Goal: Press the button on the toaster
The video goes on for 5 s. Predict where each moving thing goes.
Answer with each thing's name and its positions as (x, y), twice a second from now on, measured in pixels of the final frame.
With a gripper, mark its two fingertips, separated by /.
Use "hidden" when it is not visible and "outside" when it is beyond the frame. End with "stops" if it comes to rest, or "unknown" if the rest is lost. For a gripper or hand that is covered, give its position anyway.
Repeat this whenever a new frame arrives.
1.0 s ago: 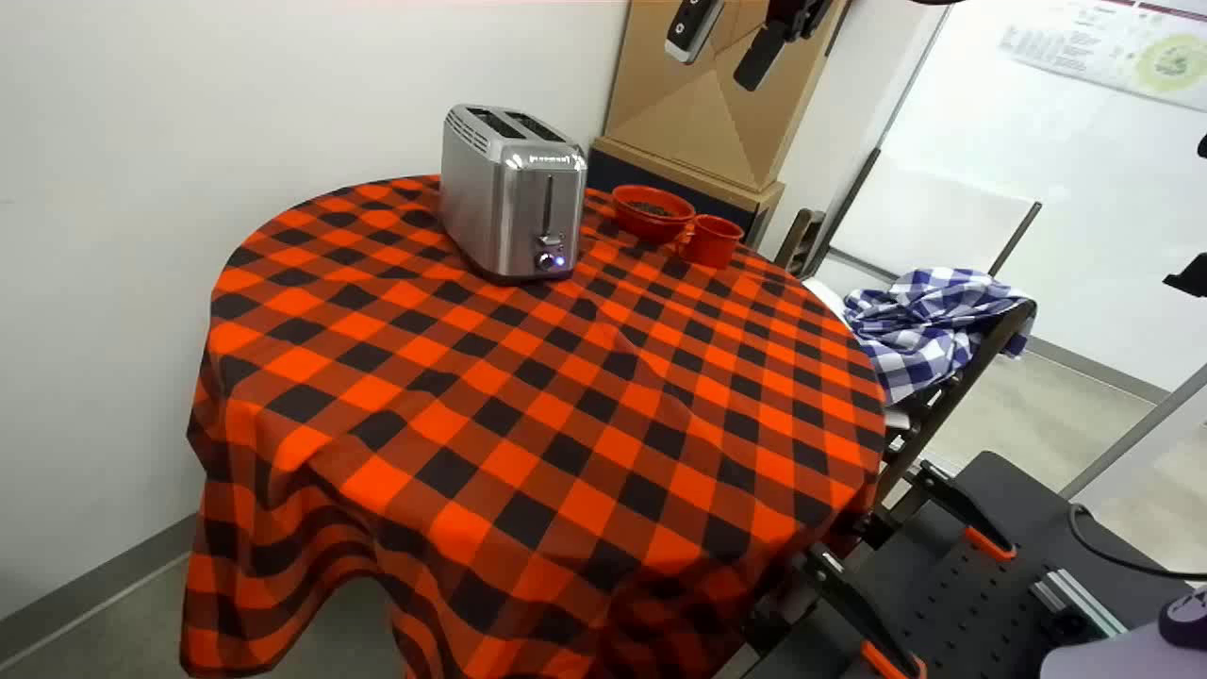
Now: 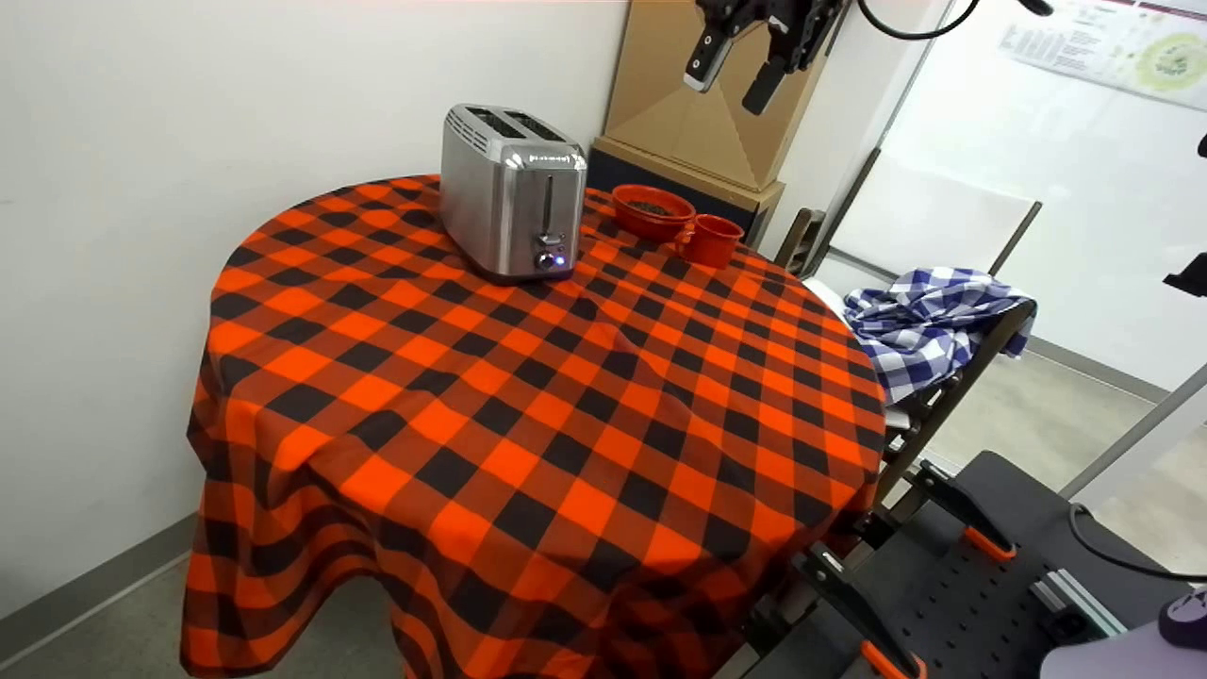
toaster lever: (551, 240) (551, 240) (551, 240) (551, 240) (551, 240) (551, 240) (551, 240) (556, 197) stops
gripper: (748, 110)/(696, 91) (720, 162)/(677, 159) (668, 203)/(630, 214) (649, 223)/(617, 237) (640, 242)/(614, 260) (615, 247)/(588, 267) (601, 244)/(575, 267) (589, 241)/(563, 265) (591, 262)/(566, 281) (615, 212)/(581, 218) (696, 161)/(648, 166)

